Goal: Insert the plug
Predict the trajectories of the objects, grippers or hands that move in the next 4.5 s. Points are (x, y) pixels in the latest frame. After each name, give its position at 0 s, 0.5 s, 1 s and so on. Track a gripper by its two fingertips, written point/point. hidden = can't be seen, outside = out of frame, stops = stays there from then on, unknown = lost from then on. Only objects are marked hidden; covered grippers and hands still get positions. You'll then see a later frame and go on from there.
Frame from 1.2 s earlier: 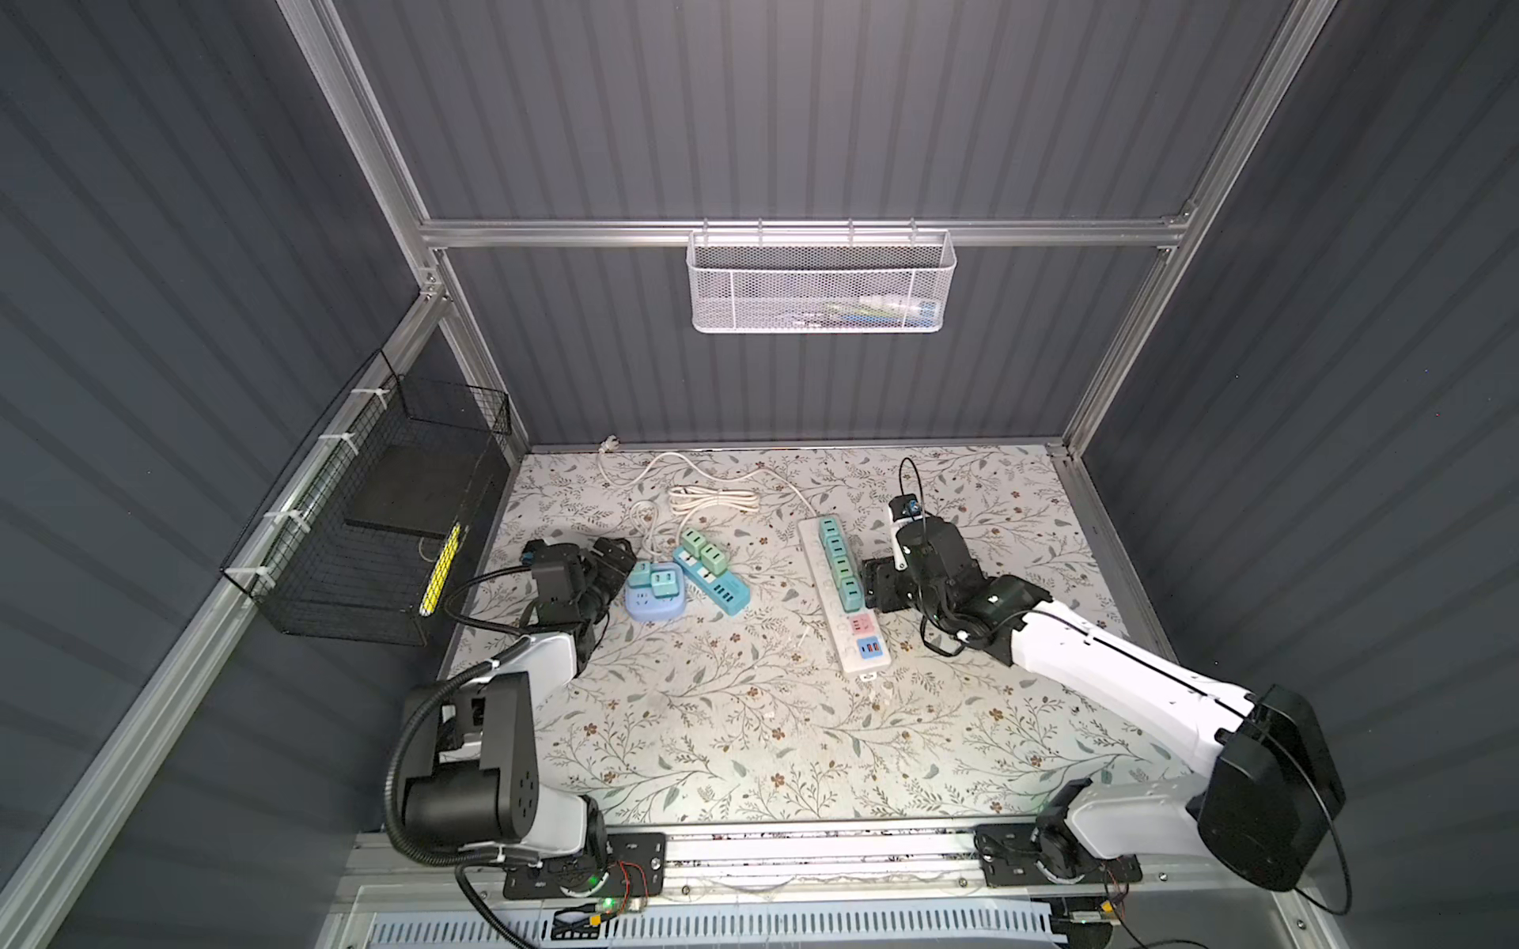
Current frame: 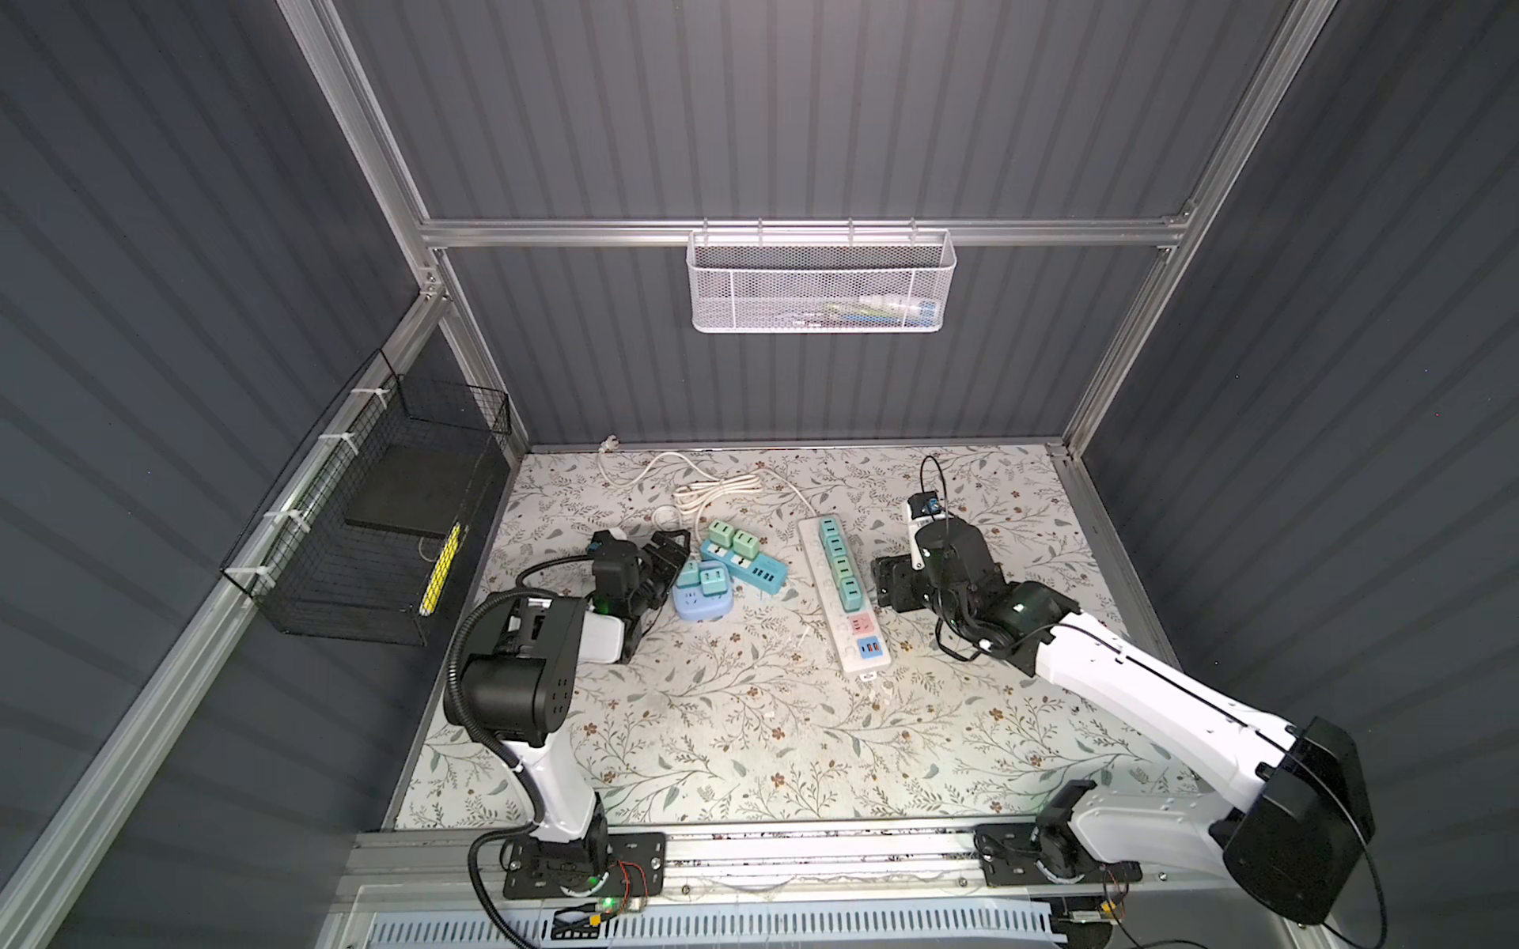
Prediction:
robot's left gripper: (673, 565)/(689, 532) (642, 535)/(677, 502) (607, 509)/(664, 491) (588, 574)/(647, 562) (570, 605)/(628, 593) (588, 571)/(644, 565) stops
robot's right gripper: (874, 565)/(924, 557) (919, 538)/(983, 536) (949, 536)/(1017, 531) (979, 540)/(1041, 542) (973, 540)/(1033, 538) (964, 573)/(1021, 566) (978, 569)/(1036, 570) (988, 555)/(1045, 560) stops

